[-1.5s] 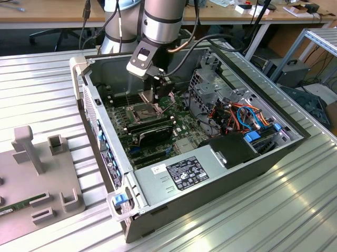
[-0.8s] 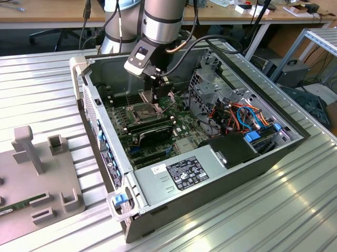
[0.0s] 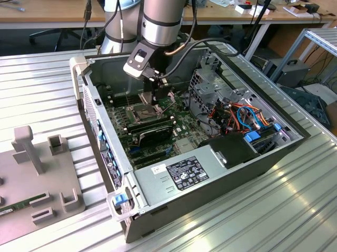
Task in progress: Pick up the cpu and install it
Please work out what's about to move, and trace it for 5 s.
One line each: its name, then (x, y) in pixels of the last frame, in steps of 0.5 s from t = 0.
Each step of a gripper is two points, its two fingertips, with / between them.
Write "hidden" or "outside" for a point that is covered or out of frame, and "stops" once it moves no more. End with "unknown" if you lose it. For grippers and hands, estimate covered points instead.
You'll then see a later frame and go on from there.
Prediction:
square silver CPU: (148, 98) (148, 98) (147, 99) (147, 100) (146, 100) (146, 100) (146, 100) (146, 100) (146, 102) (146, 103) (145, 105)
gripper: (155, 103)/(148, 92) (154, 104)/(147, 93) (154, 104)/(147, 93) (154, 105)/(147, 94) (153, 105)/(147, 95) (153, 105)/(147, 94) (153, 105)/(147, 94) (153, 105)/(147, 94) (152, 106)/(146, 96) (152, 108)/(146, 97) (152, 110)/(146, 99)

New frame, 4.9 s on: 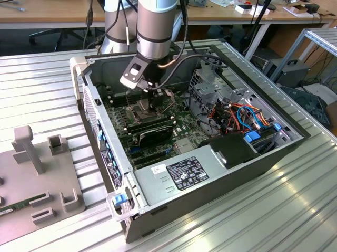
gripper: (152, 109)/(146, 99) (151, 112)/(145, 101) (151, 112)/(145, 102) (150, 114)/(144, 104) stops

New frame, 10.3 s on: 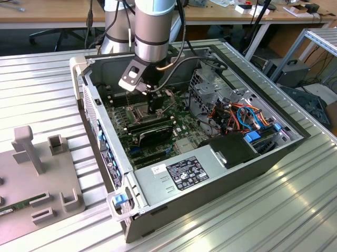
gripper: (152, 113)/(144, 100) (152, 113)/(144, 99) (152, 111)/(144, 98) (152, 111)/(144, 97) (152, 111)/(144, 97) (152, 110)/(144, 97) (152, 110)/(145, 98) (150, 108)/(146, 102) (148, 105)/(148, 104) stops

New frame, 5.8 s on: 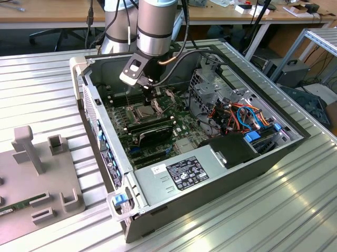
gripper: (147, 104)/(147, 104) (147, 104)/(147, 104) (147, 104)/(147, 104) (148, 103)/(147, 103) (148, 102)/(148, 102) (148, 100)/(148, 100) (148, 98)/(148, 98) (149, 98)/(148, 98) (149, 98)/(149, 98) (150, 98)/(150, 98) (153, 97)/(153, 97)

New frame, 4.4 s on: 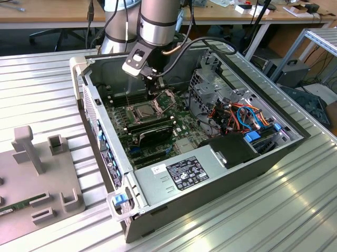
gripper: (149, 98)/(149, 98) (152, 97)/(152, 97) (158, 96)/(158, 96) (164, 95)/(164, 95) (171, 93)/(171, 93) (175, 92)/(175, 92) (179, 91)/(179, 91) (179, 92)/(179, 92) (179, 93)/(179, 93) stops

